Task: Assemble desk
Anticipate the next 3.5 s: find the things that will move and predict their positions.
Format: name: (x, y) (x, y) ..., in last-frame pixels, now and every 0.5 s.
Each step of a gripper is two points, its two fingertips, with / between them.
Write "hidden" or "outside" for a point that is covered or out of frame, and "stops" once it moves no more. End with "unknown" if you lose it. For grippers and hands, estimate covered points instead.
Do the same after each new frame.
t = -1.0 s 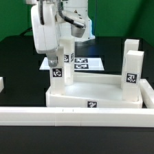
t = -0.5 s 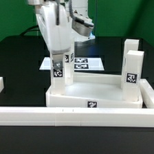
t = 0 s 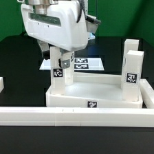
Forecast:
white desk with four legs: (96, 81) (96, 81) (96, 81) (95, 82) (94, 82) (94, 82) stops
white desk leg: (58, 71) (58, 71) (57, 71) (56, 71) (56, 71) (55, 71) (54, 70) (54, 70)
gripper: (47, 59)/(63, 66) (42, 61)/(69, 64) (41, 62)/(71, 63) (48, 62)/(63, 62) (49, 62)/(62, 62) (47, 61)/(58, 63) (46, 60)/(59, 63) (59, 48)/(82, 52)

